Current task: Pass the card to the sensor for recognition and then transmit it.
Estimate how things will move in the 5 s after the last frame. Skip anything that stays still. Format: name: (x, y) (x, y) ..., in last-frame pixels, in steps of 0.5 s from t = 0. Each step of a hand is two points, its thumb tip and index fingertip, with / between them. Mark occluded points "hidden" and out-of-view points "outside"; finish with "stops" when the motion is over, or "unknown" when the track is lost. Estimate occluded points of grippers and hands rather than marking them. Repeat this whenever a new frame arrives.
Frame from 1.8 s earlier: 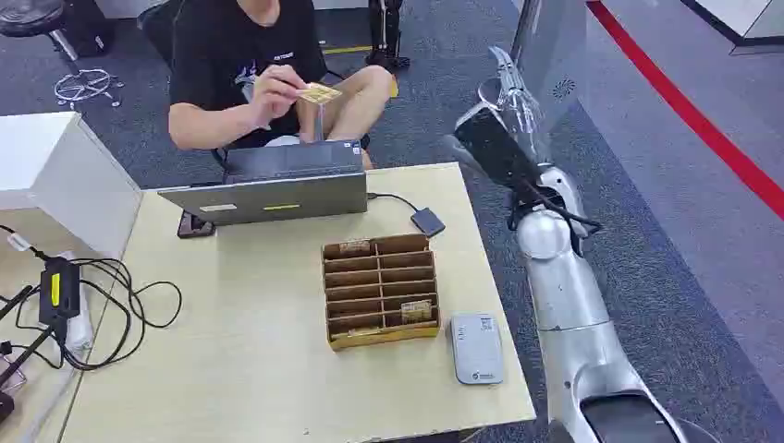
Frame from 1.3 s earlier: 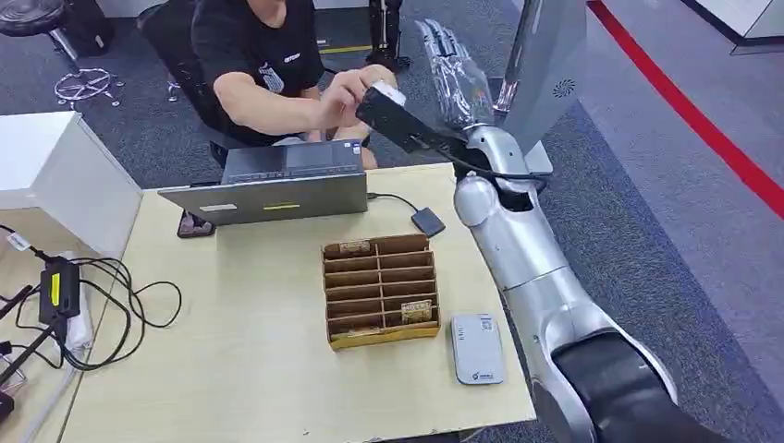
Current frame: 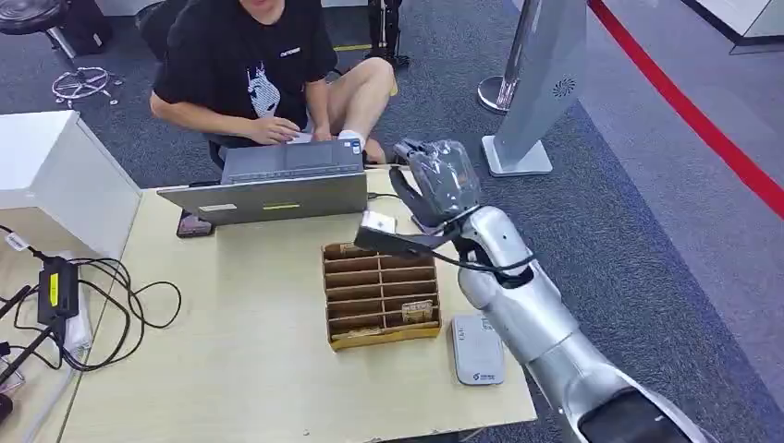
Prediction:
tan printed card: (394, 165) (467, 242) (497, 281) (492, 299) (487, 316) (482, 326) (487, 301) (435, 236) (359, 175) (294, 125) (292, 94)
robot hand: (393, 171)/(398, 151) (477, 247)/(475, 231) (503, 283)/(502, 268) (498, 298)/(492, 282) (493, 313)/(483, 297) (492, 322)/(478, 309) (494, 301)/(483, 285) (442, 242)/(436, 223) (369, 183)/(368, 159) (309, 135)/(311, 103) (300, 103)/(309, 80)
human hand on the left: (292, 133)/(300, 129) (277, 140)/(283, 143) (230, 124)/(234, 116) (202, 159)/(197, 170) (180, 182)/(170, 205) (213, 152)/(211, 161) (271, 135)/(281, 141) (271, 137)/(282, 143) (262, 121)/(271, 138) (249, 93)/(252, 130) (270, 104)/(276, 147)
human hand on the right: (318, 136)/(323, 142) (304, 137)/(310, 143) (293, 140)/(295, 146) (291, 140)/(294, 146) (290, 140)/(293, 147) (287, 138)/(290, 146) (285, 137)/(290, 144) (283, 133)/(287, 143) outside outside (287, 135)/(290, 143)

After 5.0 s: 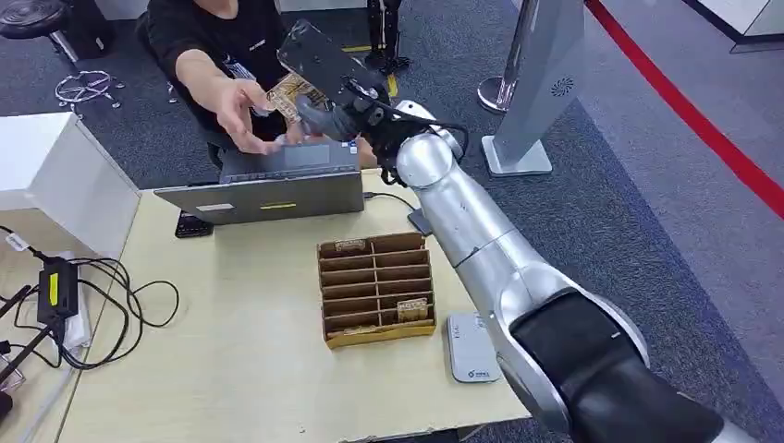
tan printed card: (292, 94) (294, 106) (296, 119) (298, 126) hidden hidden hidden hidden hidden (285, 133) (331, 71)
robot hand: (300, 103)/(309, 80) (303, 109)/(314, 63) (307, 116)/(320, 46) (341, 165)/(333, 78) (383, 262)/(342, 174) (366, 335)/(332, 256) (353, 395)/(323, 324) (347, 362)/(323, 294) (339, 327)/(322, 259) (339, 327)/(325, 258) (332, 352)/(311, 284)
human hand on the left: (270, 104)/(276, 147) (275, 111)/(284, 143) (280, 118)/(293, 138) (282, 127)/(295, 137) (279, 133)/(291, 139) (279, 130)/(290, 137) (279, 129)/(290, 136) (279, 129)/(290, 136) (279, 129)/(290, 136) (274, 129)/(283, 137) (318, 86)/(328, 72)
human hand on the right: (287, 135)/(290, 143) (289, 131)/(294, 141) (290, 128)/(298, 138) (292, 128)/(299, 139) (291, 131)/(296, 141) (291, 130)/(293, 141) (290, 129)/(292, 141) (290, 129)/(292, 141) (290, 129)/(292, 141) (285, 126)/(295, 138) (385, 140)/(394, 157)

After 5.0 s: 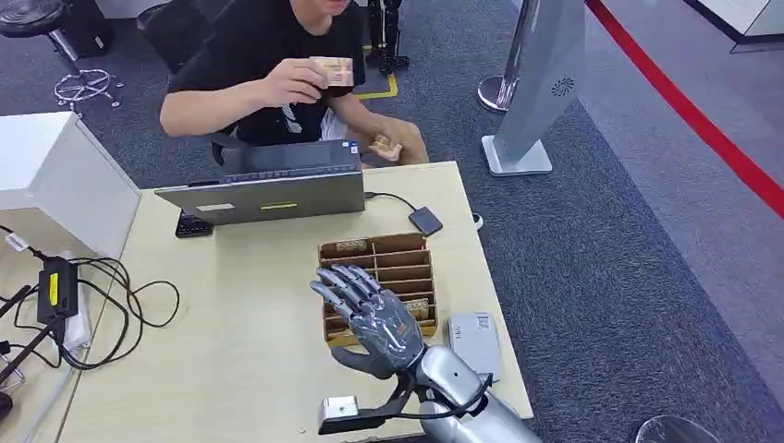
tan printed card: hidden hidden hidden hidden hidden hidden hidden hidden hidden (363, 333) (369, 317)
robot hand: (332, 352)/(311, 284) (338, 352)/(313, 289) (344, 351)/(314, 294) (351, 351)/(317, 298) (359, 350)/(322, 301) (362, 349)/(325, 300) (364, 349)/(326, 300) (364, 347)/(328, 301) (367, 344)/(341, 310) (370, 340)/(356, 321) (373, 326)/(361, 309)
human hand on the left: (318, 86)/(328, 72) (348, 152)/(362, 145) (377, 218)/(395, 218) (399, 268)/(416, 275) (412, 292)/(420, 309) (443, 267)/(454, 289) (440, 203)/(456, 227) (317, 78)/(330, 92) (335, 129)/(345, 133) (316, 141)/(325, 144) (316, 141)/(325, 144)
human hand on the right: (385, 140)/(394, 157) (408, 147)/(419, 163) (432, 155)/(444, 169) (447, 159)/(461, 174) (449, 158)/(464, 178) (450, 157)/(464, 173) (448, 156)/(463, 168) (438, 156)/(453, 168) (415, 155)/(428, 164) (405, 159)/(416, 165) (406, 159)/(417, 165)

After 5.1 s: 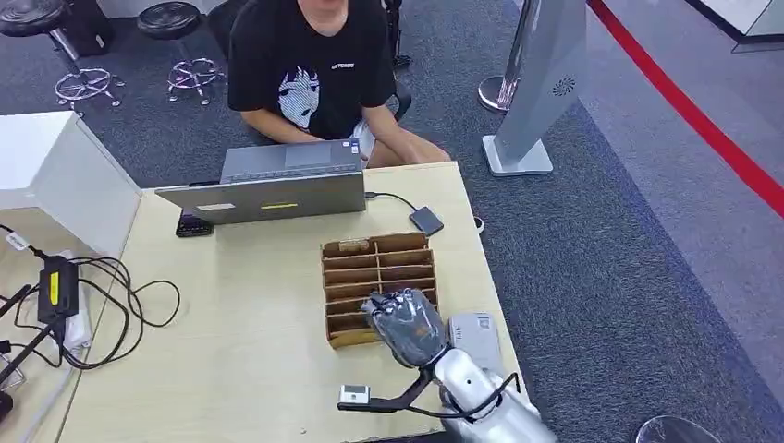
tan printed card: (371, 313) (392, 214) (382, 146) (370, 101) (356, 90) (258, 122) (256, 109) hidden hidden hidden hidden
robot hand: (374, 323)/(363, 306) (401, 229)/(397, 215) (383, 157)/(382, 137) (369, 110)/(368, 86) (361, 101)/(355, 74) (261, 143)/(250, 109) (170, 206)/(120, 123) (186, 192)/(145, 87) (243, 134)/(256, 39) (310, 90)/(365, 10) (418, 105)/(467, 54)
human hand on the left: (316, 141)/(325, 144) (339, 106)/(348, 110) (356, 103)/(362, 138) (362, 97)/(368, 144) (353, 87)/(360, 120) (262, 114)/(251, 131) (256, 110)/(254, 108) (301, 101)/(312, 95) (316, 114)/(328, 115) (328, 124)/(340, 131) (326, 122)/(336, 129)

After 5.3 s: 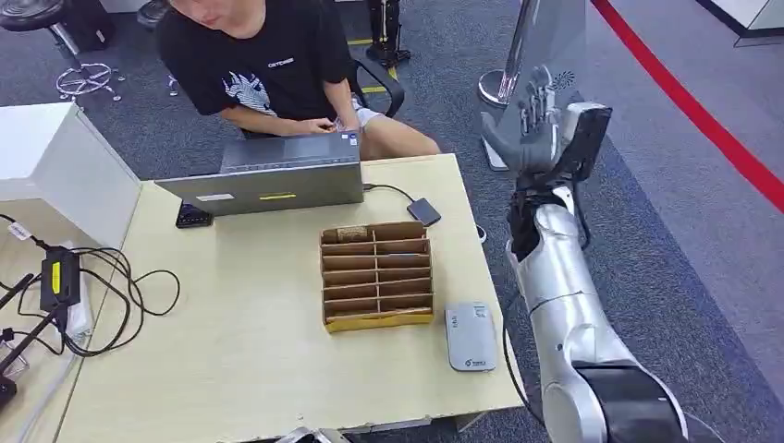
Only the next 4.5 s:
robot hand: (483, 114)/(528, 81) (603, 218)/(654, 219) (638, 318)/(692, 334) outside outside outside outside (543, 398)/(551, 376) (535, 387)/(541, 363) (529, 379)/(534, 354)
human hand on the left: (325, 121)/(333, 129) (300, 120)/(308, 130) (296, 117)/(304, 132) (305, 117)/(312, 132) (302, 123)/(304, 136) (300, 123)/(302, 136) (290, 111)/(299, 116) (302, 122)/(303, 142) (306, 124)/(310, 137) (306, 122)/(315, 127)
human hand on the right: (342, 125)/(350, 132) (319, 125)/(324, 134) (309, 124)/(311, 135) (318, 124)/(320, 135) (318, 128)/(320, 137) (315, 129)/(317, 137) (320, 129)/(326, 137) (329, 131)/(336, 138) (327, 125)/(334, 132) (323, 121)/(331, 127)

